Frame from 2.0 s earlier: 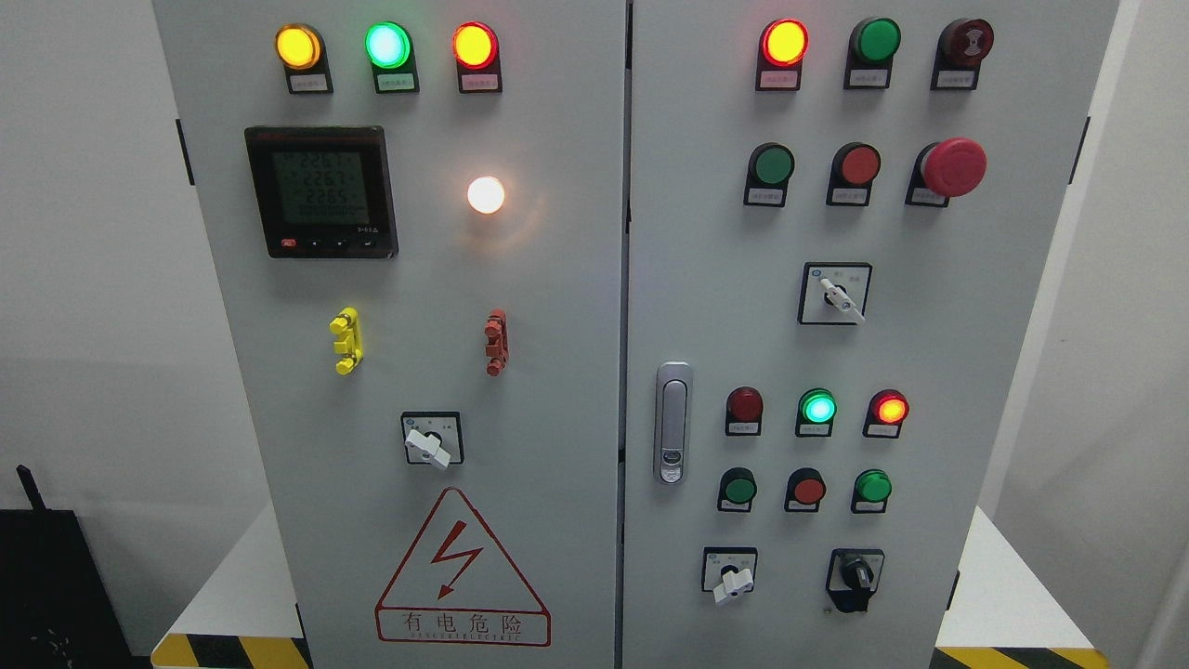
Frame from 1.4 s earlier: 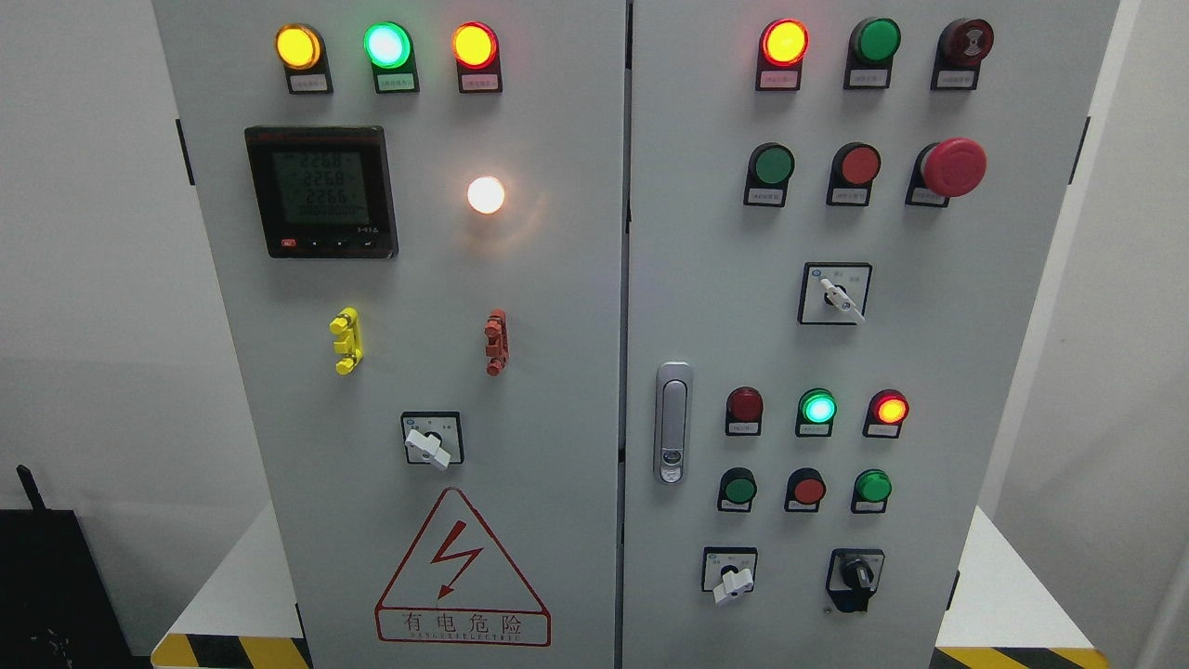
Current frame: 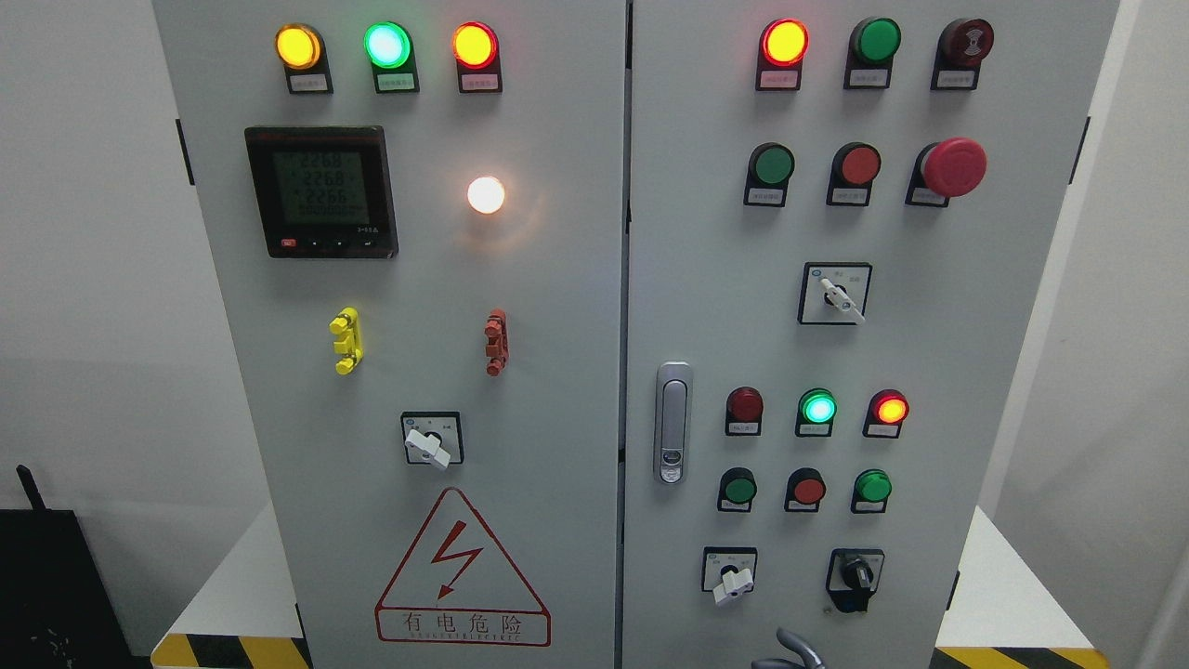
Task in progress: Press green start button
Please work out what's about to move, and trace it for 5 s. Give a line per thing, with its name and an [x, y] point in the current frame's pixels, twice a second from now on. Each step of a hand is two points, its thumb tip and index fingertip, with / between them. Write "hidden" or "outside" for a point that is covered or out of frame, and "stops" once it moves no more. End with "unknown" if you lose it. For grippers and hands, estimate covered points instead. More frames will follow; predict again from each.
gray robot hand: [758, 667]/[780, 634] [754, 667]/[773, 604] [753, 666]/[777, 582] [751, 663]/[781, 561] [754, 647]/[783, 540] [751, 633]/[778, 529] [744, 618]/[769, 516] [739, 603]/[761, 504] [732, 595]/[755, 498] [727, 592]/[749, 493] [722, 589]/[742, 489]

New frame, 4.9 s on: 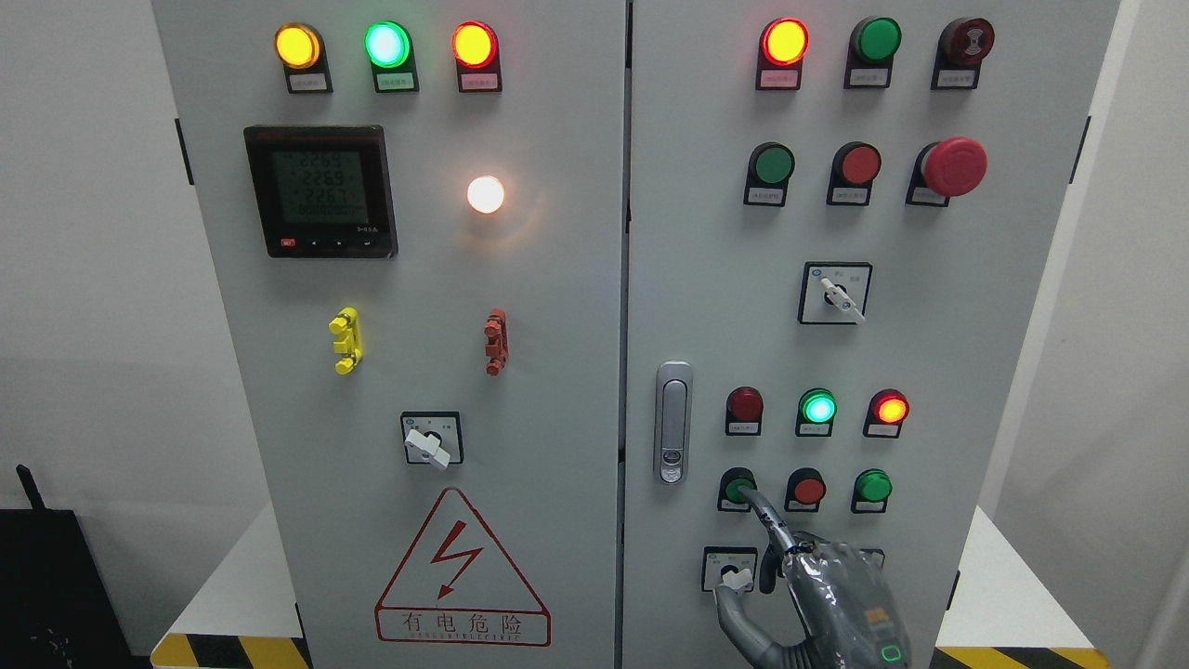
gray robot hand: [723, 589]/[743, 489] [719, 589]/[739, 489] [711, 591]/[730, 490] [711, 590]/[729, 491] [712, 589]/[731, 491] [713, 587]/[732, 491] [718, 590]/[736, 494] [723, 593]/[740, 497] [733, 602]/[751, 508] [747, 615]/[767, 525] [771, 622]/[790, 537]

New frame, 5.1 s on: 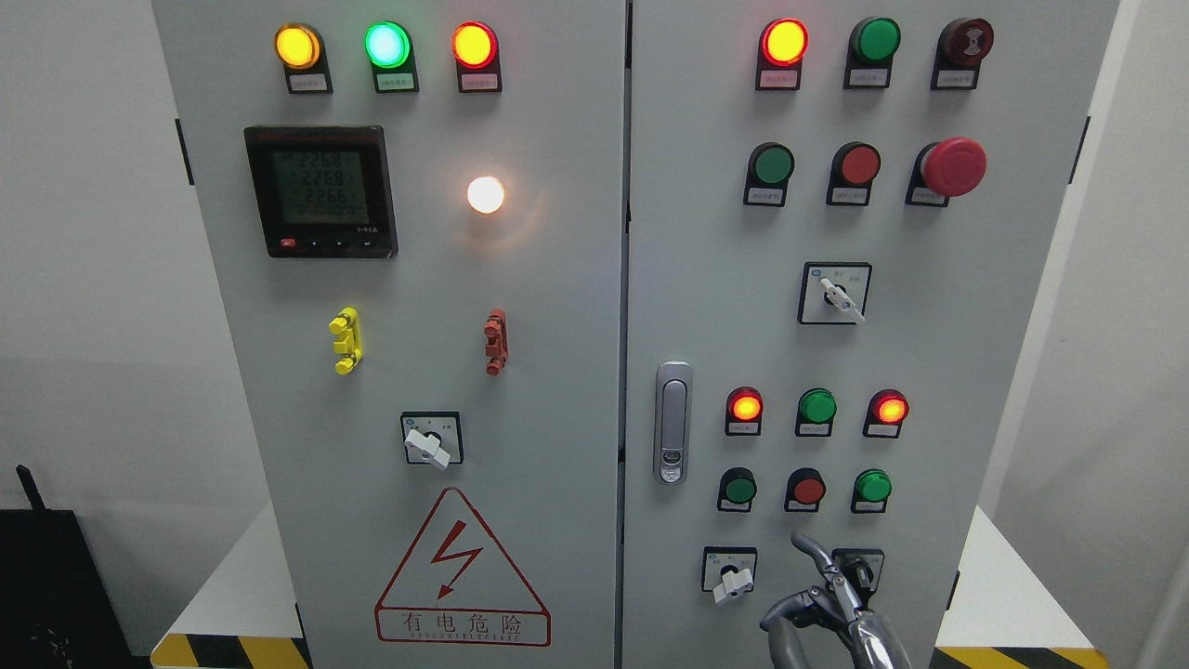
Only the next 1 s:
gray robot hand: [777, 623]/[795, 539] [783, 644]/[794, 556] [786, 662]/[785, 571]

